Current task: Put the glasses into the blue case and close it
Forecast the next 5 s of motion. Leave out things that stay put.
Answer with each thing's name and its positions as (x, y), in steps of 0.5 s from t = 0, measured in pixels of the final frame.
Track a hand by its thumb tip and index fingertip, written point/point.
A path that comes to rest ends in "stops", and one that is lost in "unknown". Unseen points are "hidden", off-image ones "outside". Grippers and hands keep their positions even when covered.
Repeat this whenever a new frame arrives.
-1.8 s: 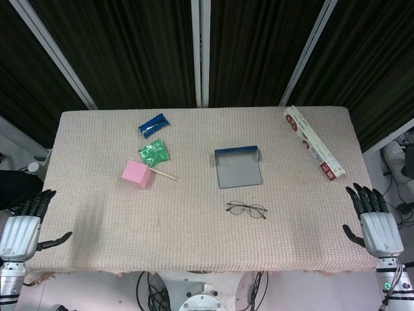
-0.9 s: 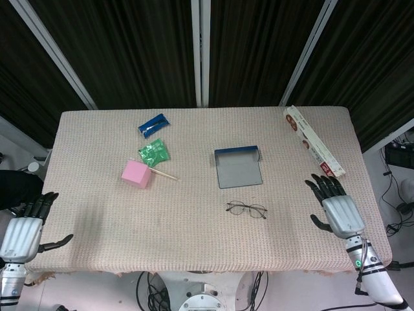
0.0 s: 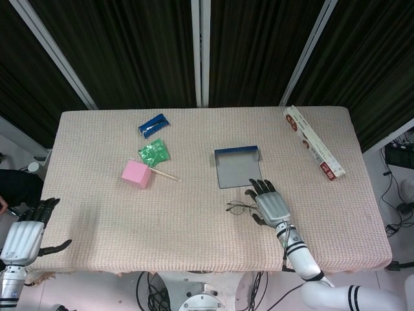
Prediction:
wire-frame glasses: (246, 209) (247, 209) (247, 208) (249, 208) (248, 200) (246, 185) (244, 167) (239, 162) (236, 160) stops
left robot hand: (71, 240)/(59, 199) (66, 241)/(54, 200) (64, 242)/(51, 201) (64, 242)/(52, 201) (64, 243)/(52, 202) (62, 243)/(50, 203) (60, 246)/(48, 205) (58, 244)/(45, 204) stops
right robot hand: (253, 214)/(245, 193) (248, 211)/(242, 195) (246, 208)/(243, 199) (248, 206)/(246, 202) (247, 197)/(246, 195) (246, 182)/(245, 180) (244, 165)/(243, 162) (238, 160)/(238, 158) (235, 159)/(235, 156) stops

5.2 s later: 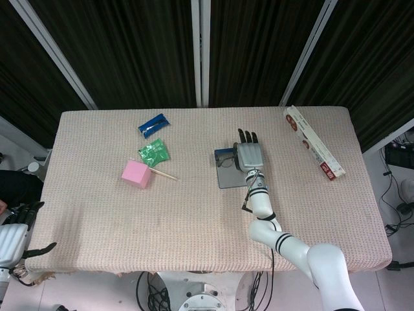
wire-frame glasses: (236, 159) (235, 159) (235, 159) (235, 159) (234, 157) (232, 155) (229, 152) (227, 148) (226, 148) (231, 154) (246, 169)
blue glasses case: (237, 167) (237, 167) (237, 167) (237, 167) (236, 165) (235, 163) (231, 158) (228, 152) (228, 148) (233, 154) (247, 168)
left robot hand: (56, 243)/(44, 202) (54, 244)/(43, 203) (58, 244)/(48, 203) (59, 244)/(49, 203) (59, 244)/(49, 203) (58, 244)/(48, 203) (58, 244)/(47, 203) (59, 245)/(48, 203) (59, 245)/(48, 203) (60, 243)/(51, 201) (64, 244)/(56, 201)
right robot hand: (235, 157)/(234, 153) (235, 160)/(232, 132) (255, 193)/(246, 161) (254, 192)/(246, 159) (251, 186)/(243, 160) (247, 181)/(240, 164) (242, 176)/(239, 168) (241, 167)/(239, 163) (241, 160)/(239, 156) (247, 163)/(245, 159) (264, 175)/(262, 171)

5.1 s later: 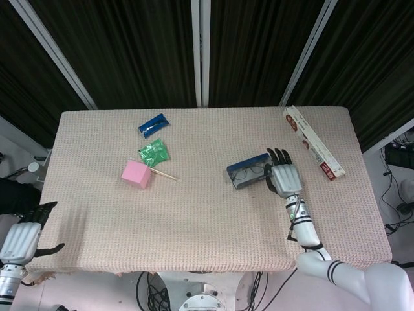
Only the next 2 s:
wire-frame glasses: (248, 172) (272, 186) hidden hidden hidden
blue glasses case: (250, 170) (273, 185) (268, 183) stops
left robot hand: (65, 244)/(57, 201) (71, 242)/(65, 200) (67, 242)/(61, 200) (66, 241)/(61, 199) (67, 237)/(60, 195)
right robot hand: (267, 177)/(265, 174) (289, 181)/(289, 176) (279, 177)/(277, 168) (280, 178)/(278, 146) (326, 195)/(334, 159)

